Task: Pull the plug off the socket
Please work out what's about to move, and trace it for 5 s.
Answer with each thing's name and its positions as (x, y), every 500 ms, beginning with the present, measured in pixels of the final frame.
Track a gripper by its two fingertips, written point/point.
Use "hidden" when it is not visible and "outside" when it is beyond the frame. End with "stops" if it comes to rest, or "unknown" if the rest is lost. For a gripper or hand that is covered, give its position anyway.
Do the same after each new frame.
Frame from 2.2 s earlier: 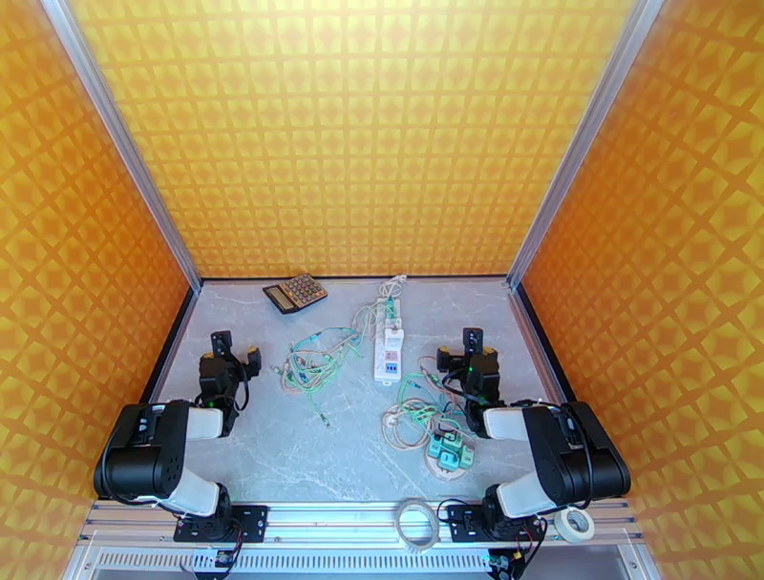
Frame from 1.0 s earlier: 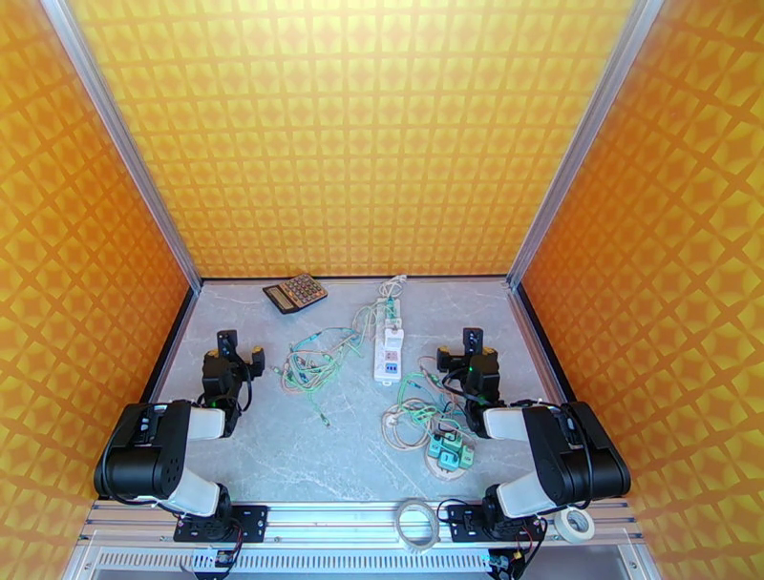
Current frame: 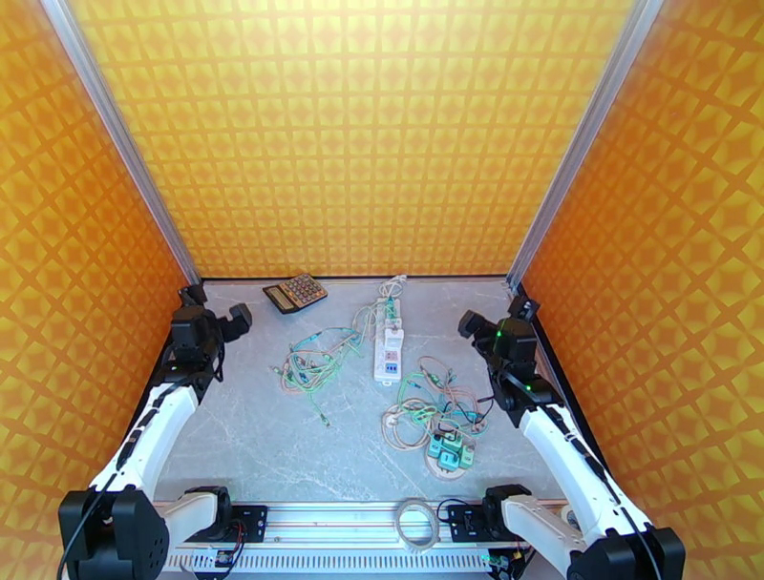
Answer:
round white power socket: (446, 458) (446, 458) (441, 457) (417, 445) (371, 424) (351, 419) stops
pale green charger plug: (466, 457) (466, 457) (460, 455) (434, 443) (386, 423) (365, 416) stops
green charger plug: (451, 444) (451, 444) (445, 442) (421, 431) (376, 411) (355, 405) stops
left gripper: (195, 294)/(243, 313) (215, 320)/(258, 342) (233, 325)/(273, 351) (243, 330)/(283, 357) (247, 336)/(288, 363) (261, 346)/(299, 378) (271, 359)/(308, 390) (282, 366)/(317, 396) (286, 368)/(322, 396) (287, 368)/(324, 396) (294, 370)/(329, 399)
right gripper: (466, 320)/(518, 308) (458, 383)/(494, 406) (448, 404)/(480, 444) (421, 407)/(449, 455) (376, 383)/(403, 426) (361, 372)/(395, 404) (372, 401)/(401, 395) (368, 425)/(376, 386) (365, 433)/(368, 400) (360, 430)/(364, 405) (359, 427)/(365, 409)

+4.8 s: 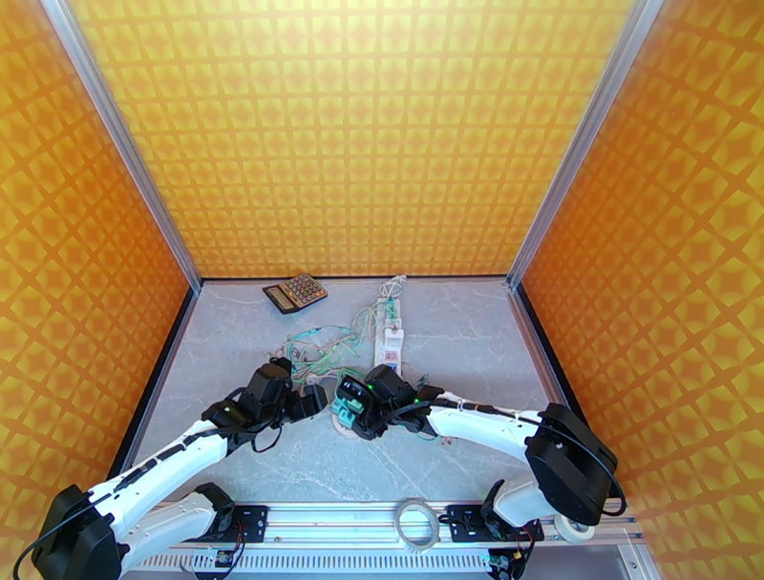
left gripper: (288, 368)/(325, 396) (303, 375)/(334, 402) (310, 378)/(336, 406) (315, 379)/(338, 408) stops
right gripper: (358, 427)/(364, 408) (359, 426)/(365, 409) (359, 426)/(365, 409) (358, 426)/(364, 409) (357, 427)/(363, 410) (353, 429)/(359, 412) (350, 434)/(356, 417) (349, 436)/(355, 420) (349, 436)/(355, 419) (346, 436)/(353, 419) (351, 429)/(358, 413)

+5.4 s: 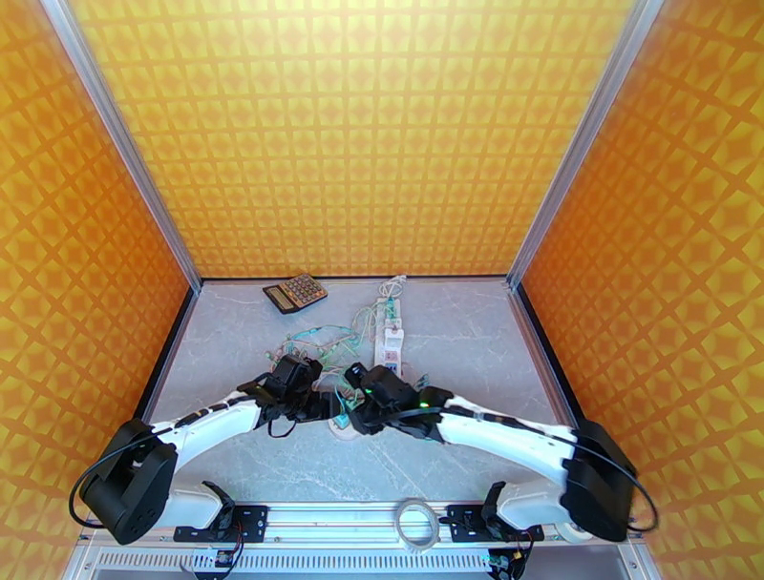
left gripper: (320, 376)/(339, 406) (314, 375)/(336, 406) (307, 373)/(333, 404) (301, 370)/(329, 401) (300, 369)/(327, 400) (300, 369)/(327, 400) (299, 375)/(325, 405) (298, 377)/(325, 407) (298, 377)/(325, 407) (297, 374)/(323, 405) (291, 369)/(320, 401)
right gripper: (356, 424)/(362, 408) (380, 393)/(387, 377) (428, 365)/(436, 349) (472, 344)/(480, 328) (470, 322)/(479, 307) (472, 335)/(481, 320) (472, 389)/(484, 377) (469, 416)/(486, 422) (462, 403)/(494, 428) (436, 387)/(476, 400) (366, 416)/(387, 371)

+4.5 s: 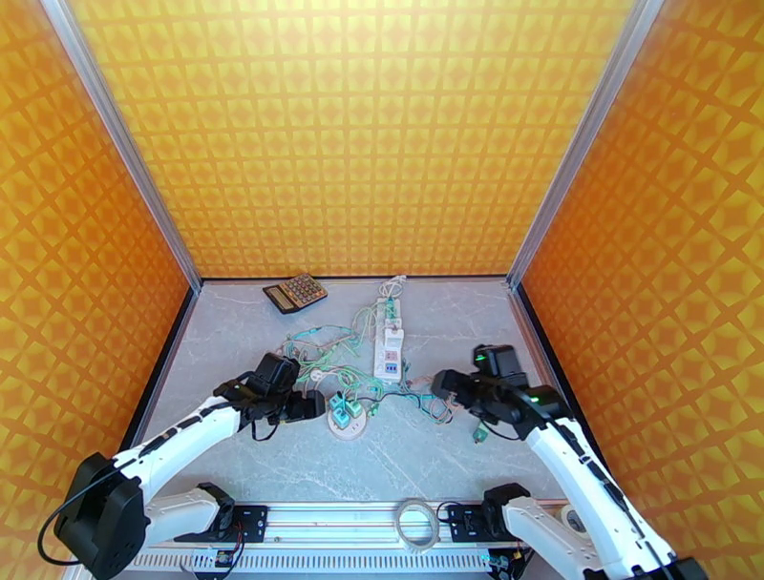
left gripper: (297, 374)/(323, 405) (291, 369)/(320, 401) (288, 373)/(319, 403) (286, 377)/(318, 404) (289, 378)/(320, 405) (297, 380)/(324, 406) (304, 382)/(331, 407) (308, 382)/(332, 407) stops
right gripper: (436, 387)/(476, 400) (366, 416)/(387, 371) (359, 419)/(371, 380) (352, 421)/(355, 389) (348, 419)/(353, 396) (346, 416)/(352, 401) stops

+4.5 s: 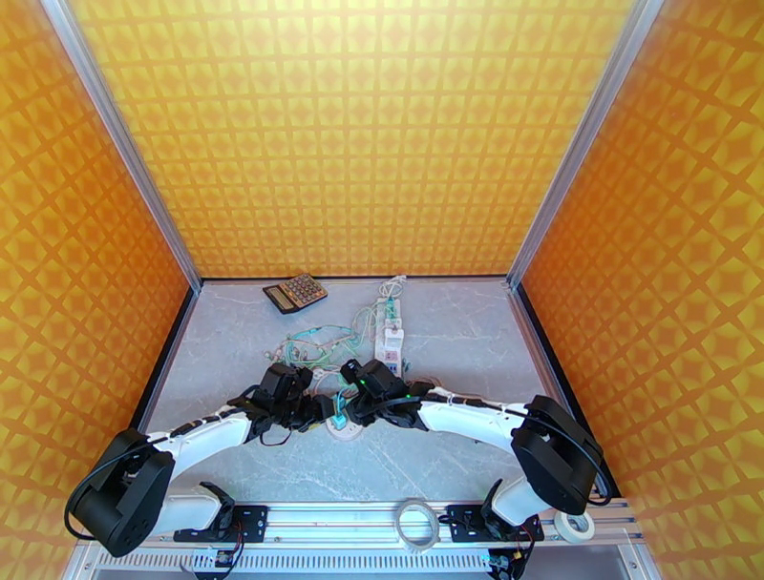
round white power socket: (345, 422) (346, 424) (348, 426) (349, 427) (351, 429) (350, 430) (336, 427) (326, 430) (320, 434) stops
left gripper: (312, 382)/(333, 408) (314, 382)/(334, 409) (316, 383)/(336, 410) (317, 384)/(336, 411) (313, 387)/(334, 415) (309, 390)/(331, 418) (300, 386)/(322, 414) (293, 386)/(316, 412) (290, 387)/(313, 413) stops
right gripper: (350, 416)/(356, 402) (350, 420)/(356, 405) (350, 423)/(356, 407) (350, 425)/(356, 409) (353, 424)/(359, 409) (353, 423)/(359, 408) (338, 422)/(344, 406) (328, 424)/(334, 408) (324, 427)/(330, 411) stops

